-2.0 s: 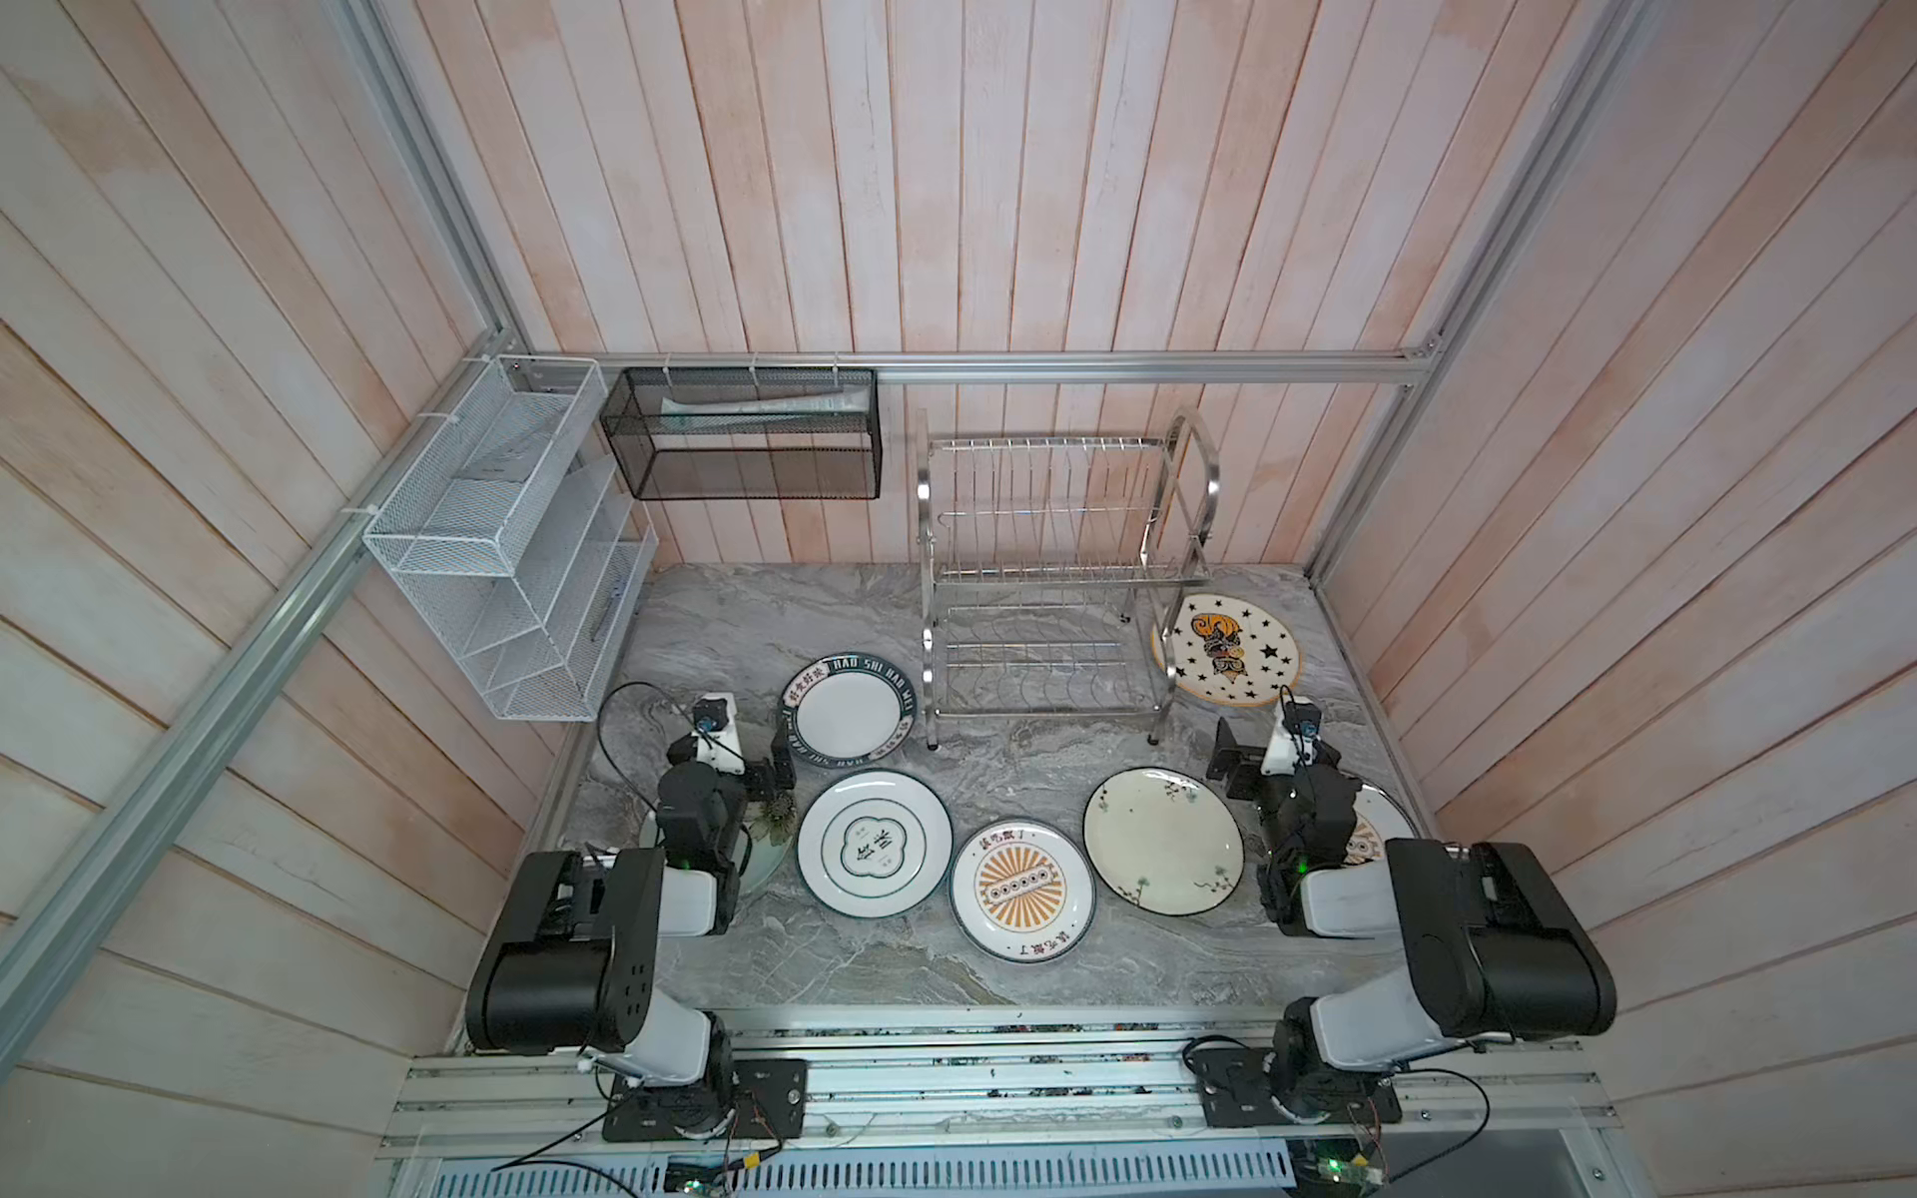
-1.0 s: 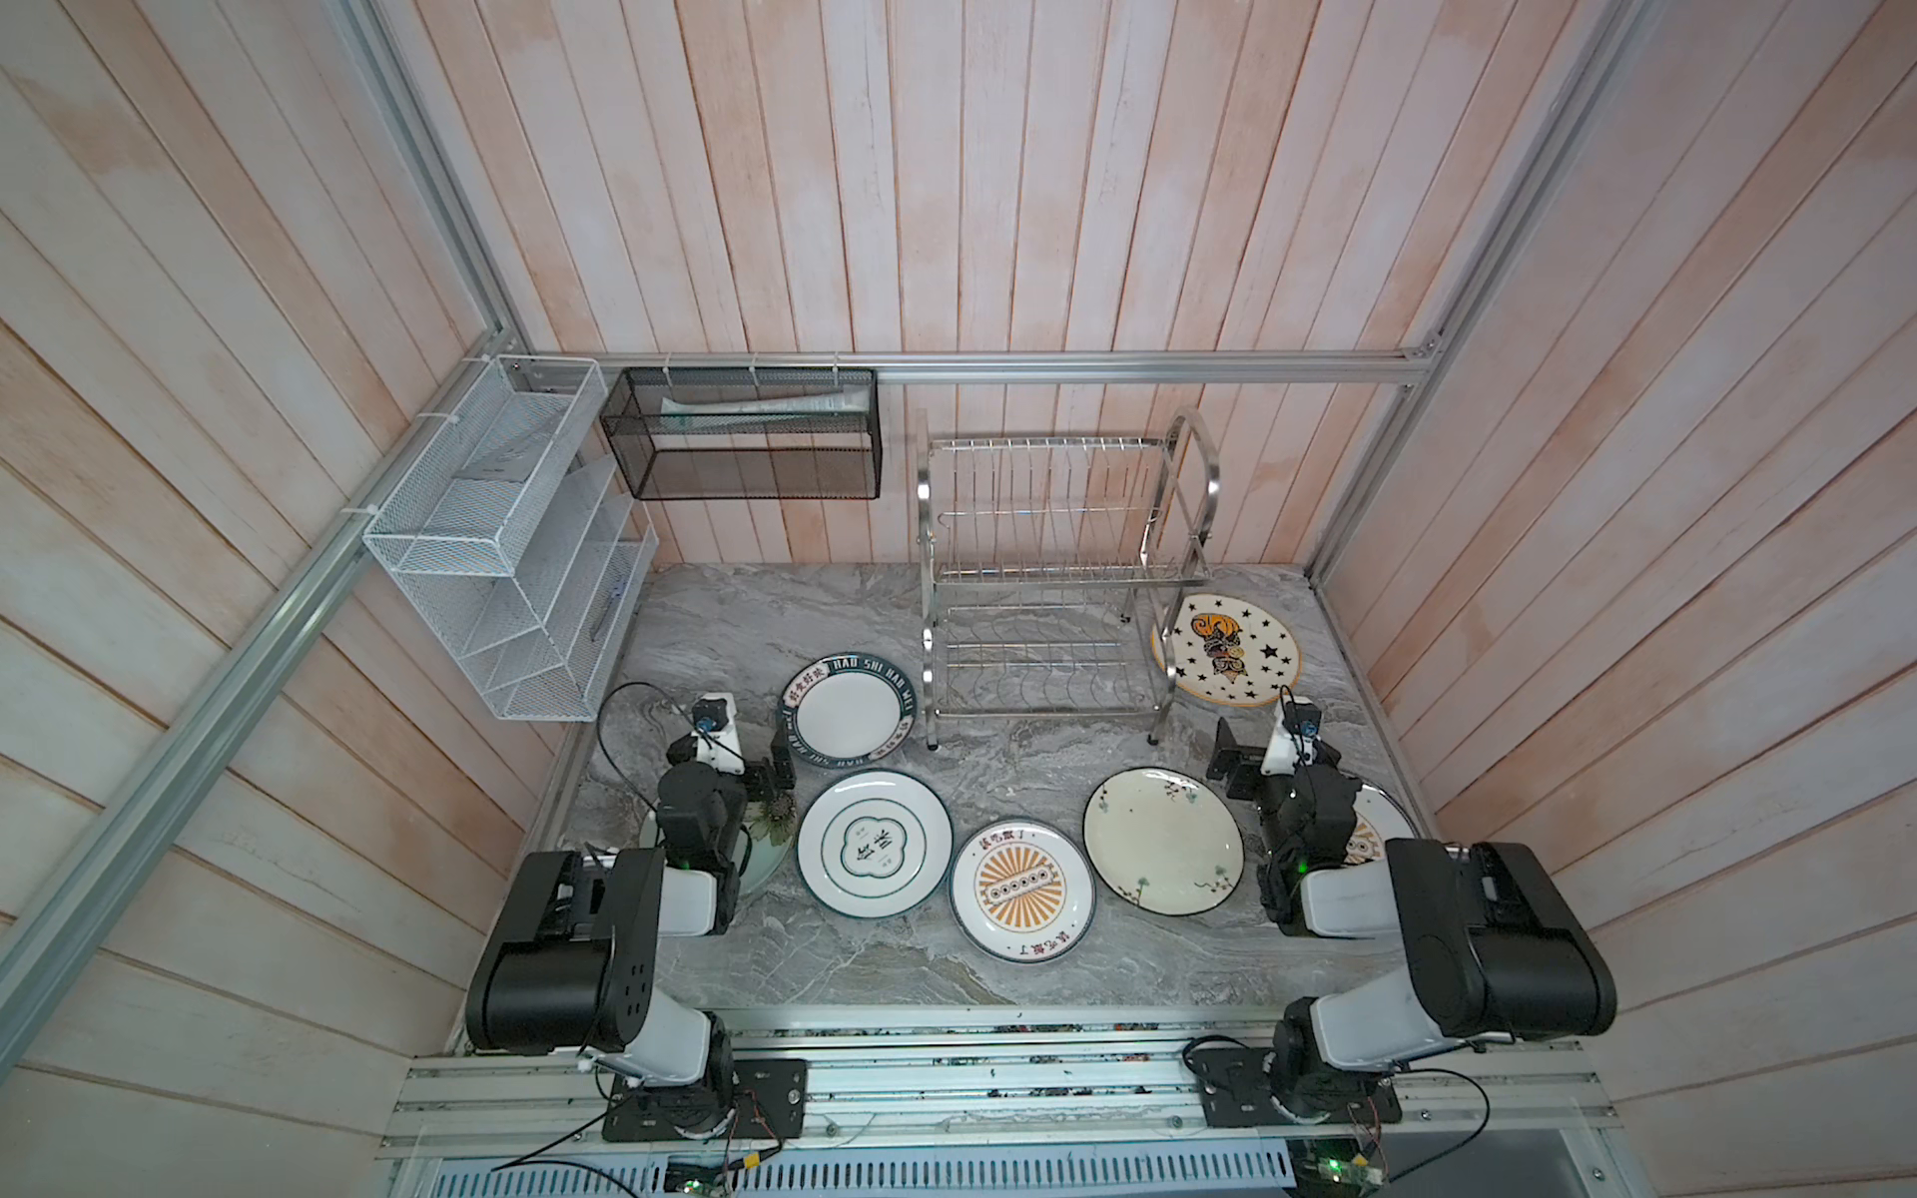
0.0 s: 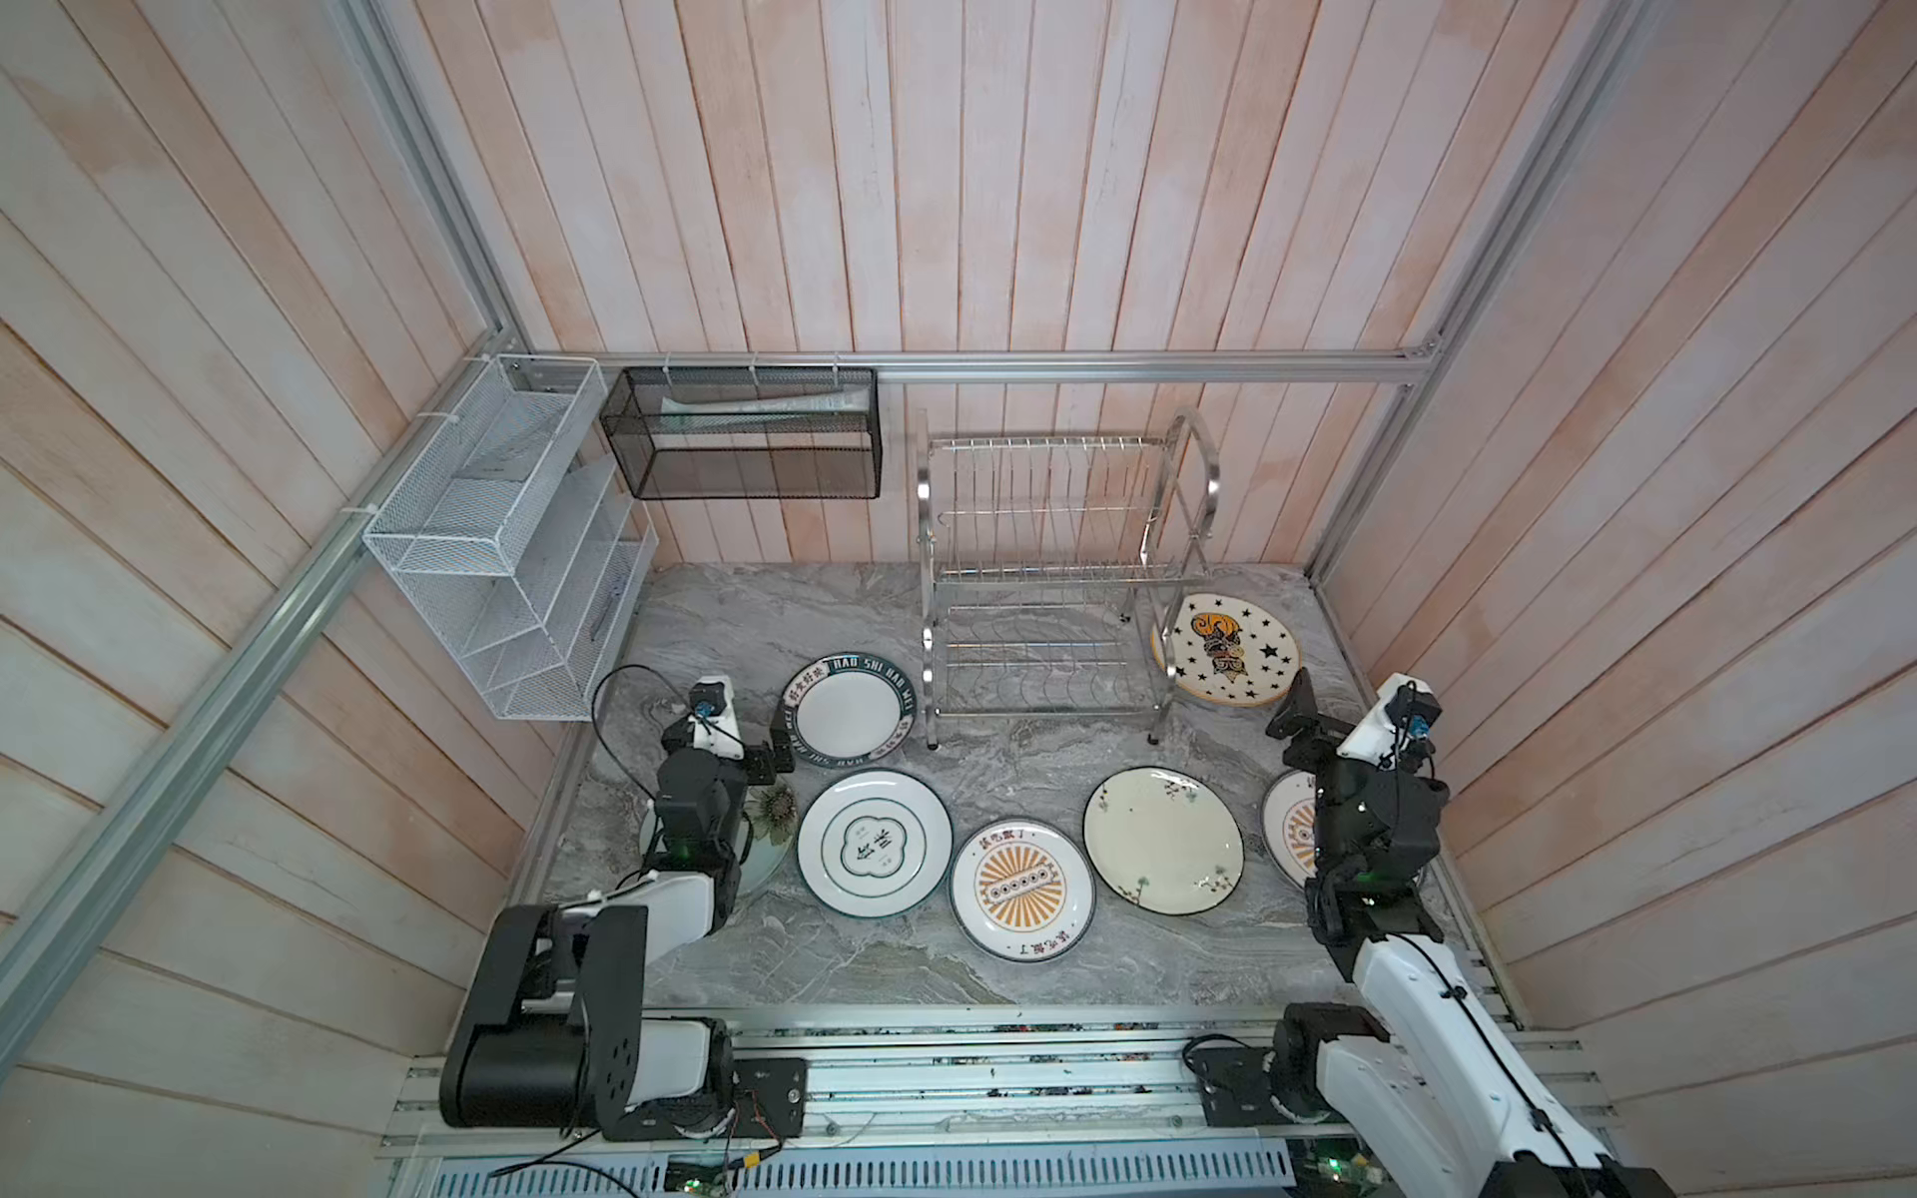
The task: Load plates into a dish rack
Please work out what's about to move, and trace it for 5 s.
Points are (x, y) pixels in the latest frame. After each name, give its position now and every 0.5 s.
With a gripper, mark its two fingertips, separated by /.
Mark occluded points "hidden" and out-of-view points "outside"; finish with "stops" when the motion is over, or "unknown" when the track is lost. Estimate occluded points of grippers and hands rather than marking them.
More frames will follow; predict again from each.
star-patterned plate with orange rim: (1225, 650) (1225, 650) (1225, 650) (1225, 650) (1225, 650) (1225, 650) (1225, 650) (1225, 650) (1225, 650) (1244, 643) (1266, 634)
robot's left gripper: (707, 705)/(781, 704) (727, 621)/(803, 618) (827, 648)/(890, 641) (851, 687)/(913, 672) (844, 699)/(908, 682) (840, 710)/(904, 691) stops
robot's right gripper: (1304, 672)/(1387, 699) (1280, 628)/(1360, 649) (1315, 644)/(1378, 675) (1344, 664)/(1378, 705) (1342, 667)/(1362, 703) (1291, 670)/(1308, 701) (1278, 680)/(1289, 706) (1278, 676)/(1284, 697) (1266, 669)/(1270, 683) (1266, 668)/(1267, 671) (1293, 677)/(1293, 680)

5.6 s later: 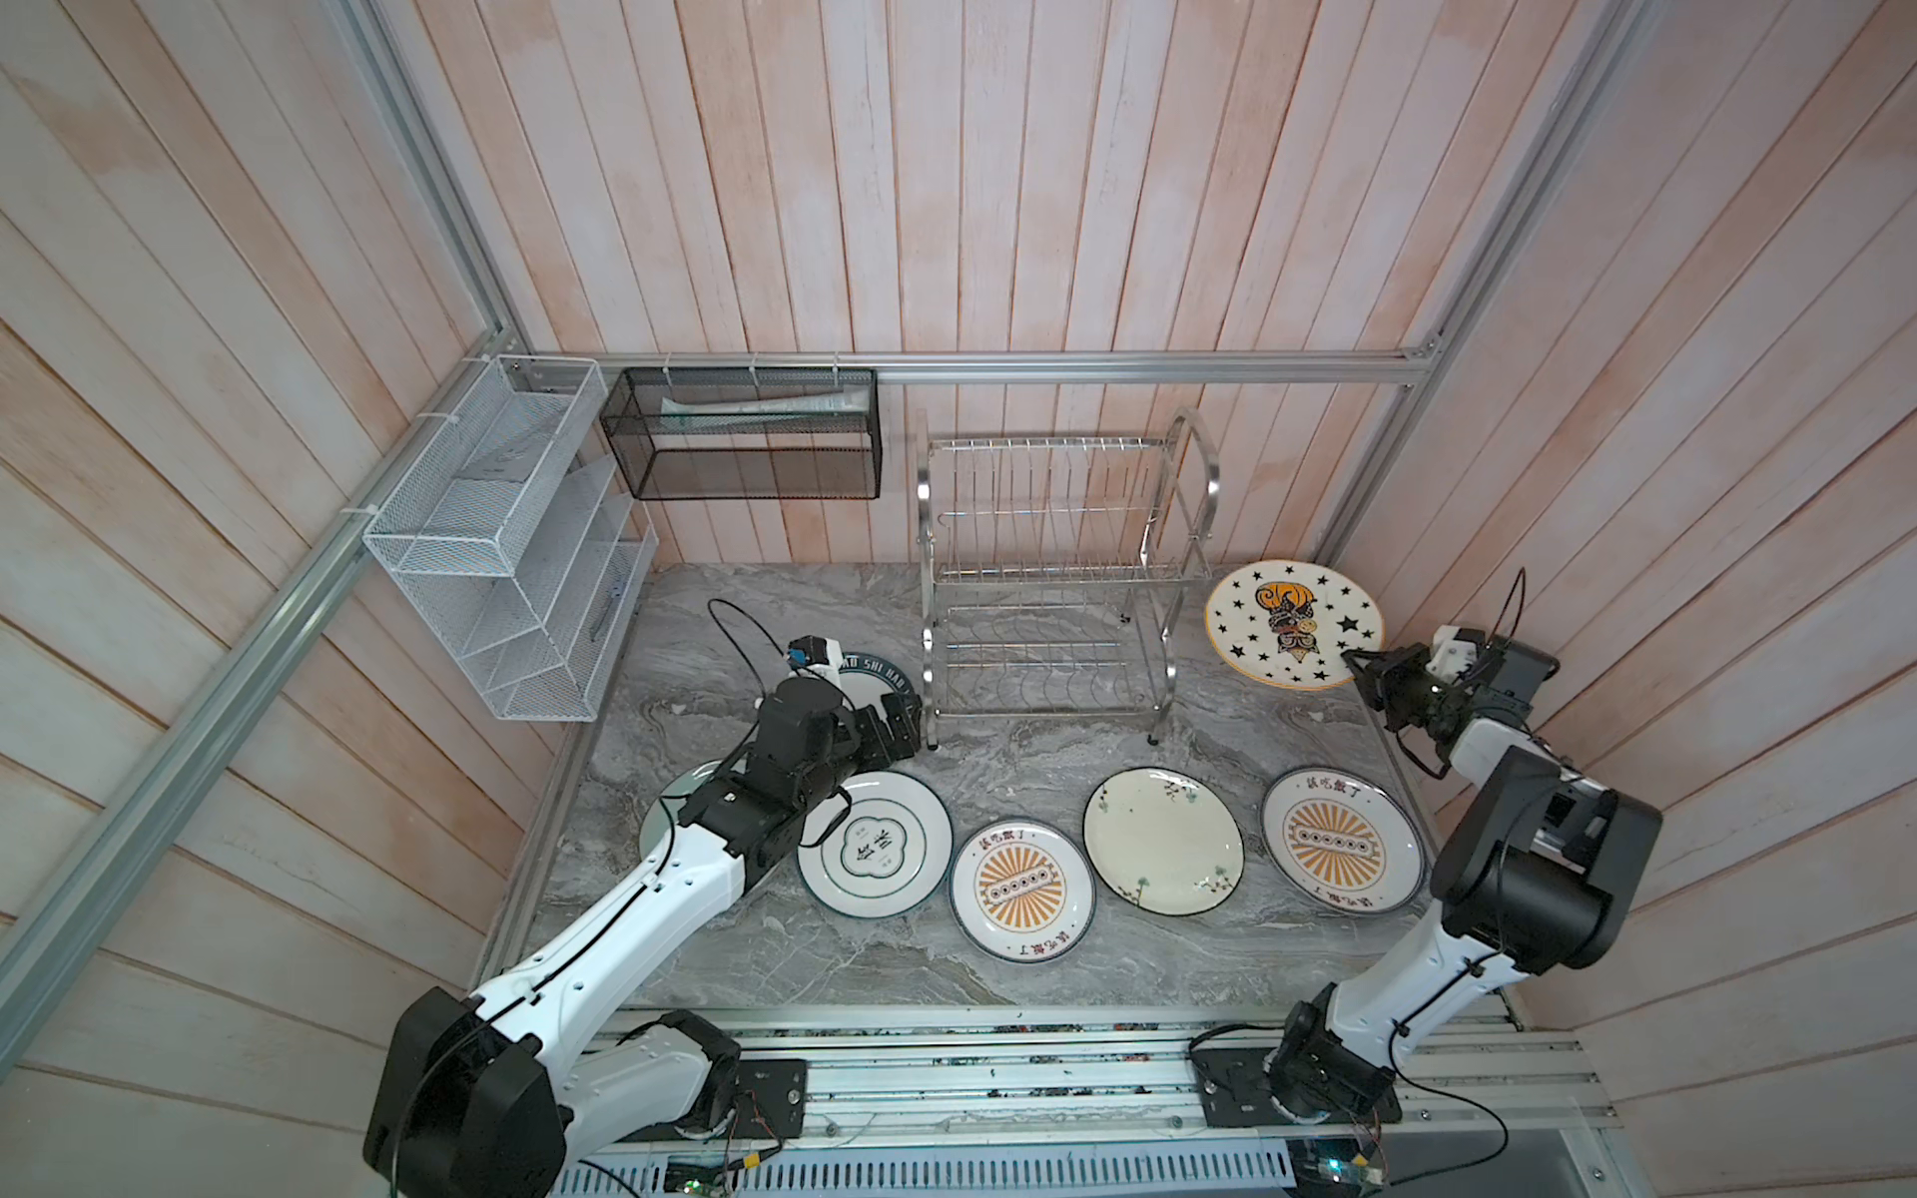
star-patterned plate with orange rim: (1294, 623) (1264, 648) (1234, 672) (1194, 699) (1115, 733) (1061, 745) (1040, 742) stops
robot's left gripper: (853, 719)/(918, 702) (868, 718)/(932, 702) (888, 716)/(949, 701) (901, 712)/(960, 698) (931, 722)/(986, 712) (949, 744)/(992, 734) (967, 743)/(981, 739) stops
robot's right gripper: (1344, 654)/(1345, 656) (1337, 692)/(1337, 694) (1326, 700)/(1326, 702) (1260, 721)/(1260, 723) (1180, 749)/(1181, 751) (1126, 744)/(1127, 745) (1106, 737)/(1107, 738) (1105, 732)/(1106, 733) (1093, 730)/(1097, 736) (1083, 739)/(1087, 745) (1077, 745)/(1080, 749)

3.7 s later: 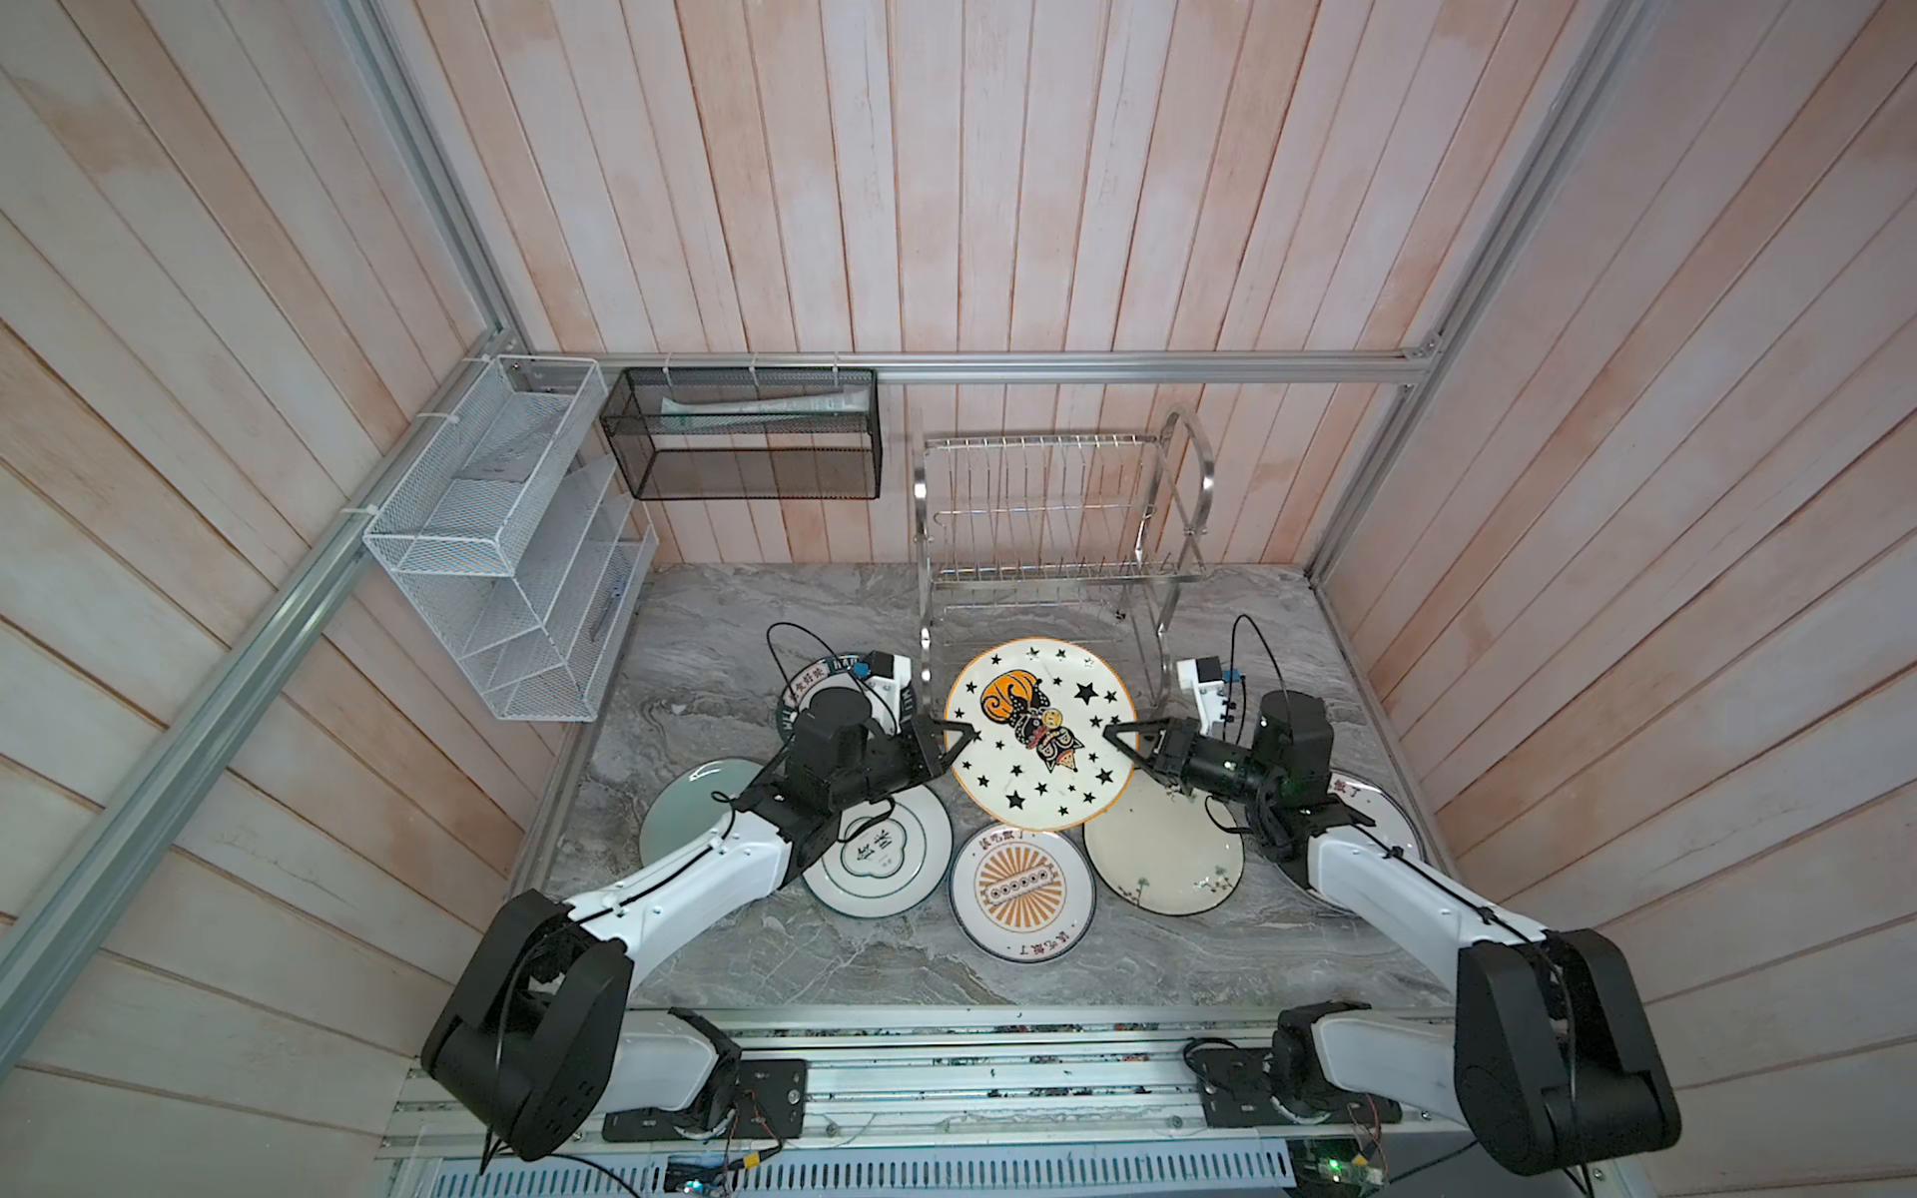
robot's right gripper: (1105, 730)/(1106, 732) (1088, 733)/(1093, 738) (1079, 744)/(1084, 749) stops

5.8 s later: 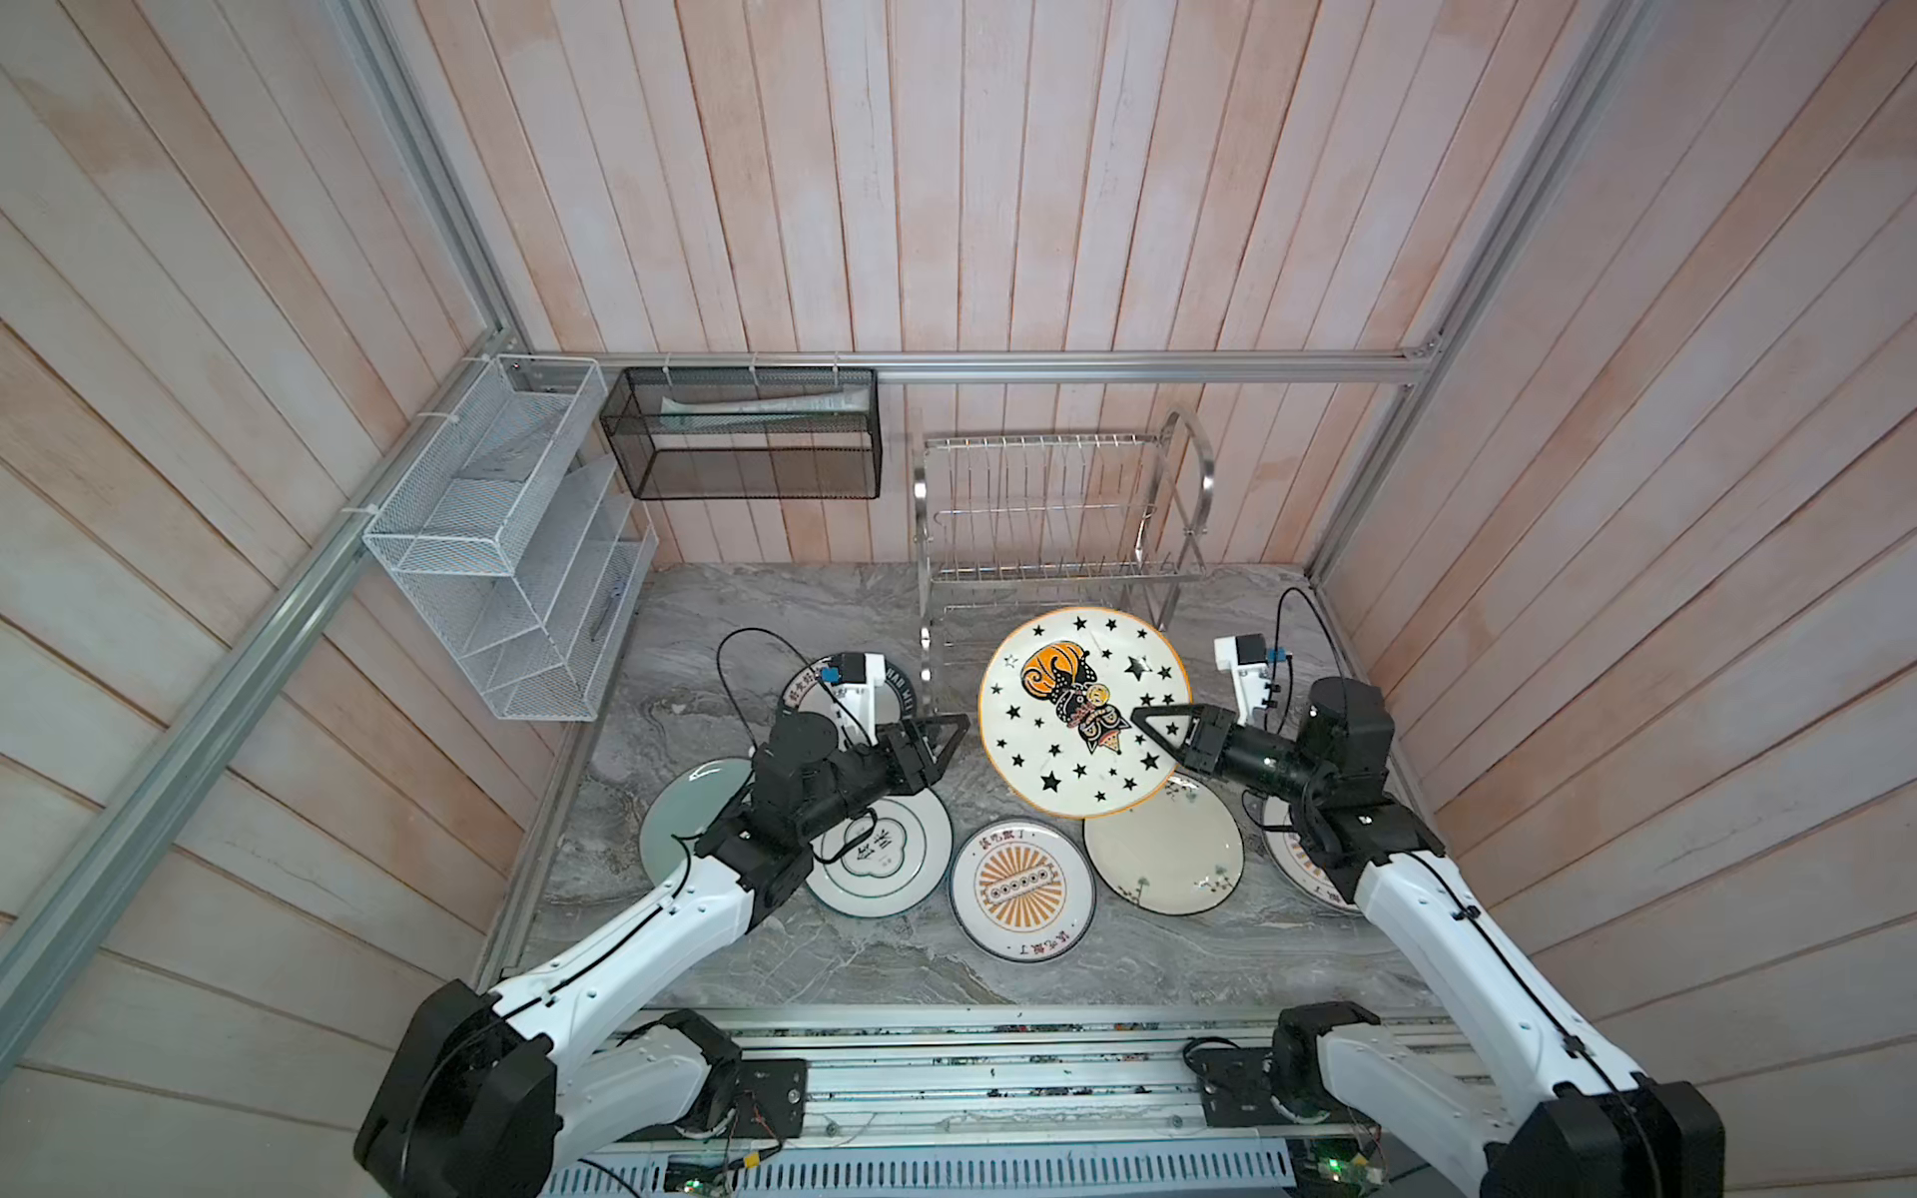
star-patterned plate with orange rim: (1084, 710) (1096, 680) (1127, 533) (1151, 446) (1146, 408) (1137, 402) (1147, 423) (1159, 427) (1168, 425) (1168, 437) (1161, 452)
robot's right gripper: (1134, 713)/(1137, 715) (1152, 679)/(1154, 679) (1186, 532)/(1189, 532) (1200, 456)/(1204, 459) (1187, 424)/(1194, 427) (1162, 406)/(1172, 407) (1183, 414)/(1192, 416) (1194, 411)/(1203, 412) (1202, 405)/(1211, 406) (1198, 418)/(1207, 418) (1188, 436)/(1194, 436)

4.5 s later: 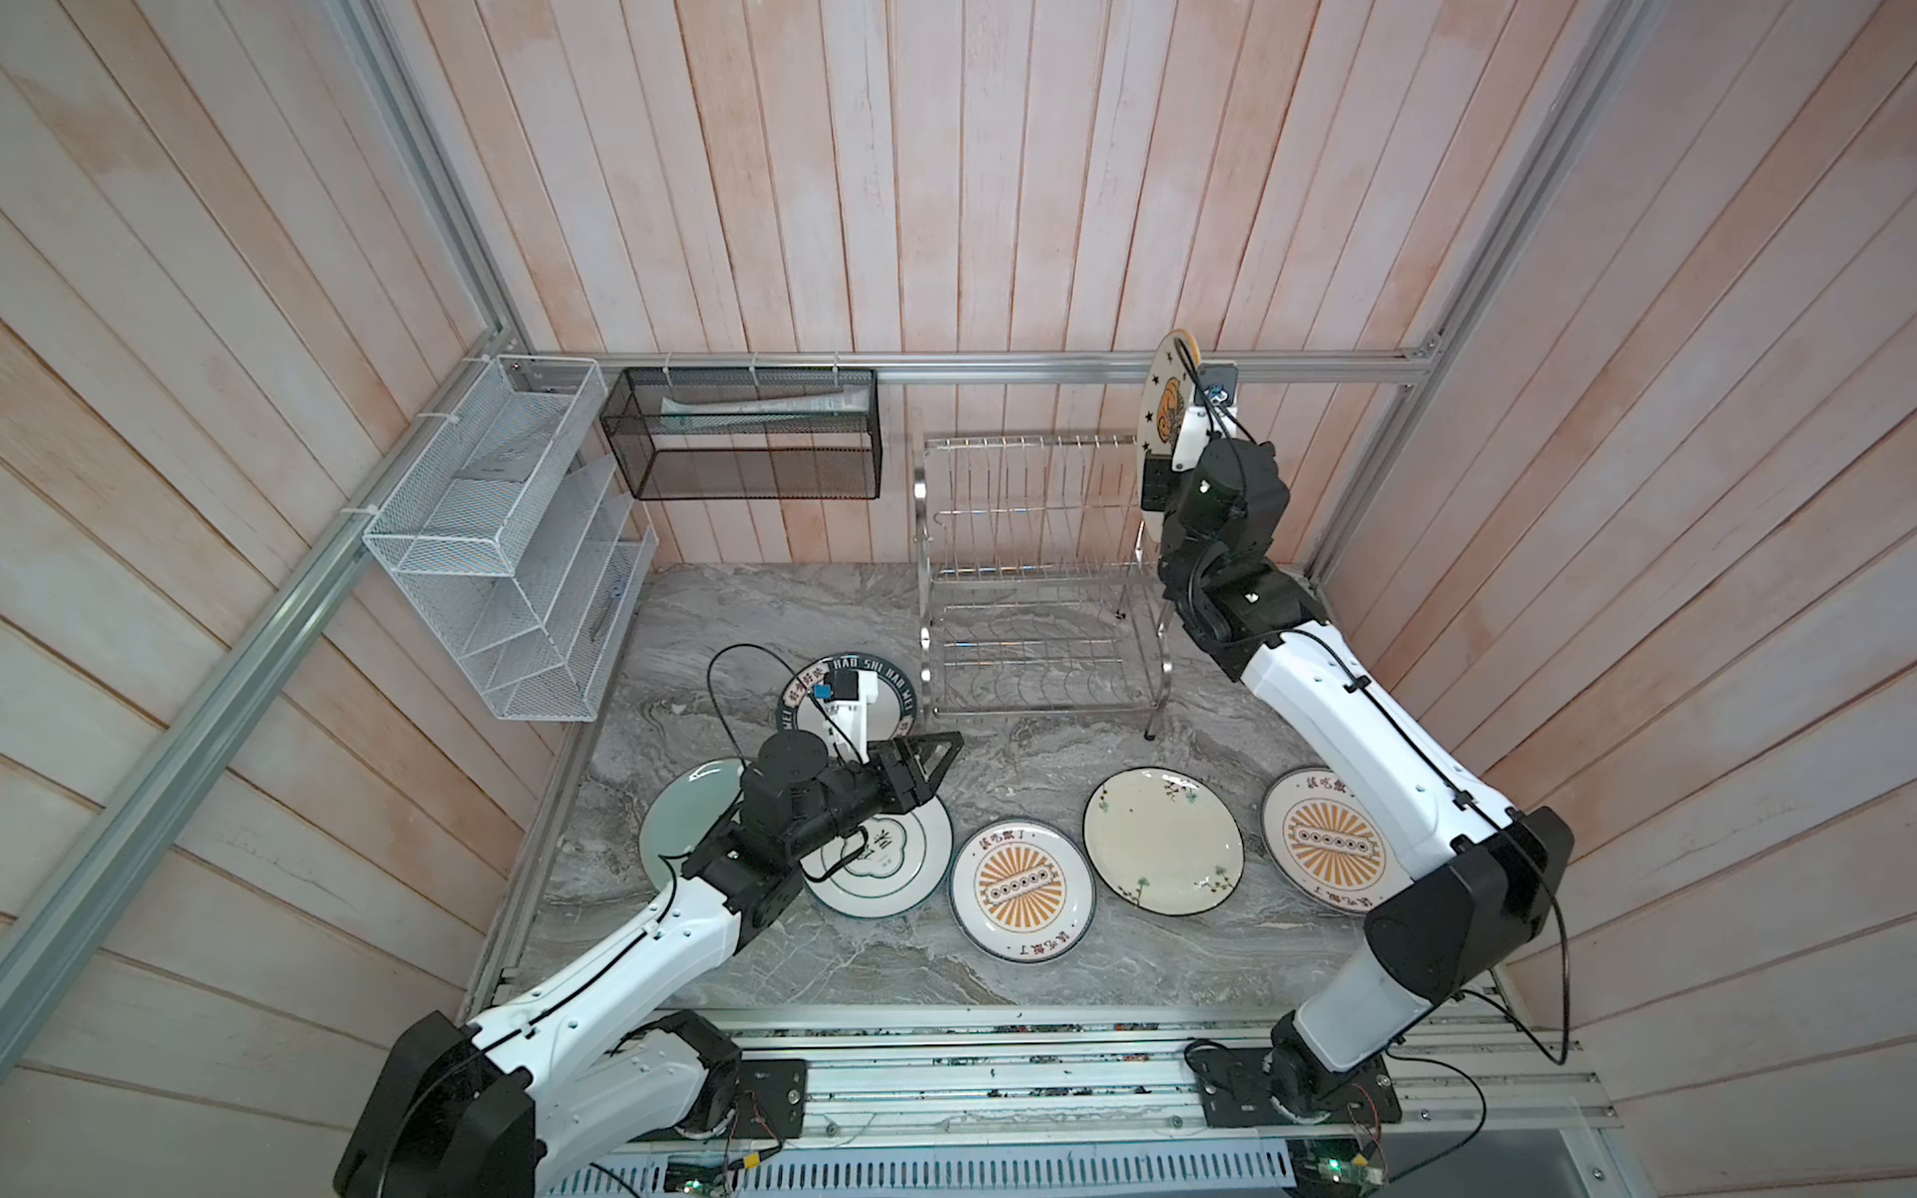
robot's left gripper: (935, 742)/(960, 739) (935, 742)/(961, 738) (937, 745)/(963, 740) (937, 743)/(963, 739) (937, 742)/(962, 738) (936, 741)/(962, 737) (937, 722)/(965, 721) (928, 721)/(960, 719) (924, 724)/(956, 720) (915, 756)/(946, 748) (915, 803)/(945, 790)
robot's right gripper: (1198, 418)/(1207, 418) (1188, 436)/(1194, 436) (1186, 438)/(1192, 438) (1173, 435)/(1190, 435) (1160, 421)/(1203, 422) (1184, 389)/(1242, 392) (1209, 440)/(1272, 441) (1210, 578)/(1265, 574) (1133, 698)/(1172, 690) (1093, 739)/(1121, 734) (1080, 768)/(1105, 767)

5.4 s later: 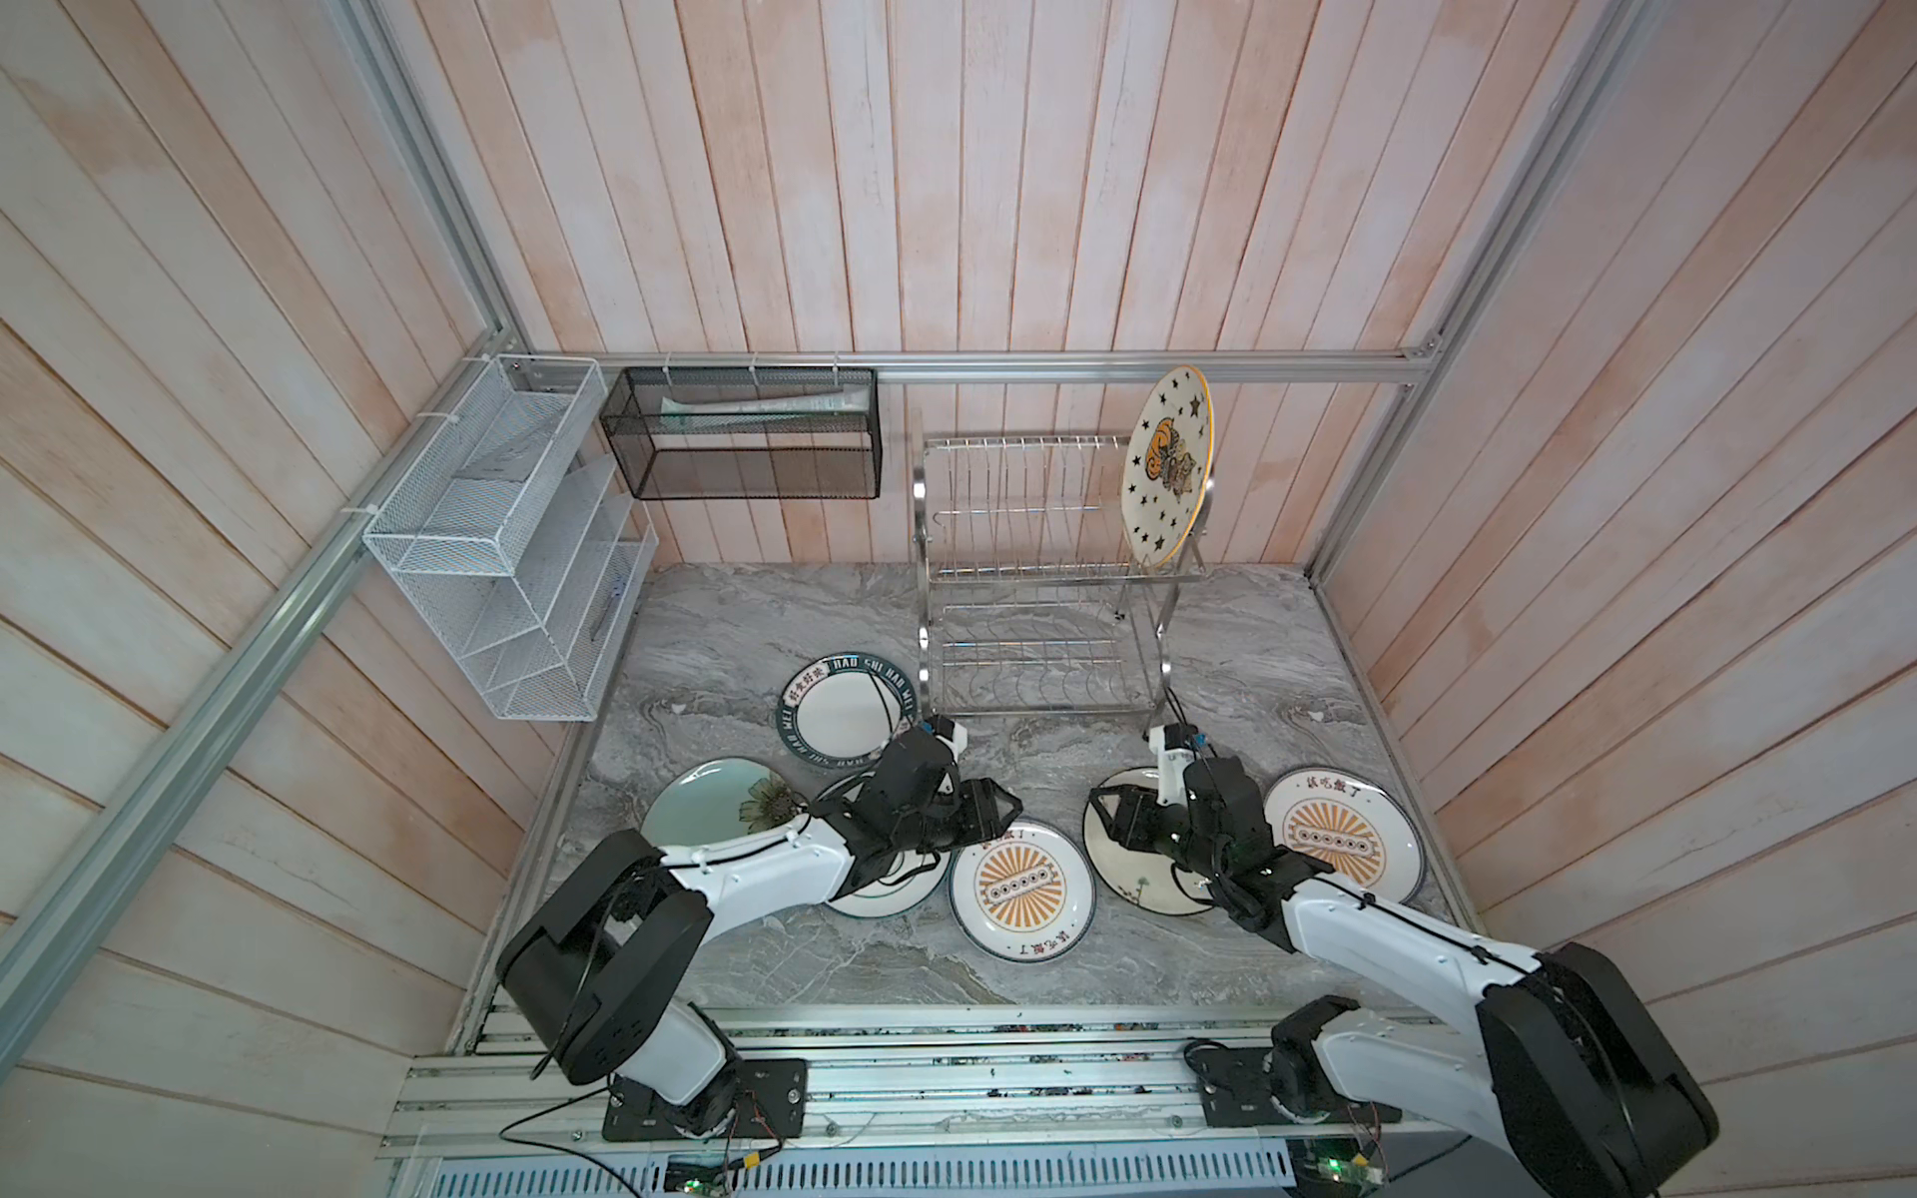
robot's left gripper: (990, 815)/(1021, 806) (1059, 785)/(1088, 782) (1078, 800)/(1107, 801) (1081, 803)/(1109, 805) (1092, 805)/(1117, 806) (1097, 810)/(1117, 811) (1099, 813)/(1111, 814) stops
robot's right gripper: (1094, 794)/(1120, 799) (1164, 809)/(1191, 825) (1206, 835)/(1232, 858) (1219, 845)/(1245, 871) (1222, 860)/(1248, 888) (1211, 869)/(1232, 893) stops

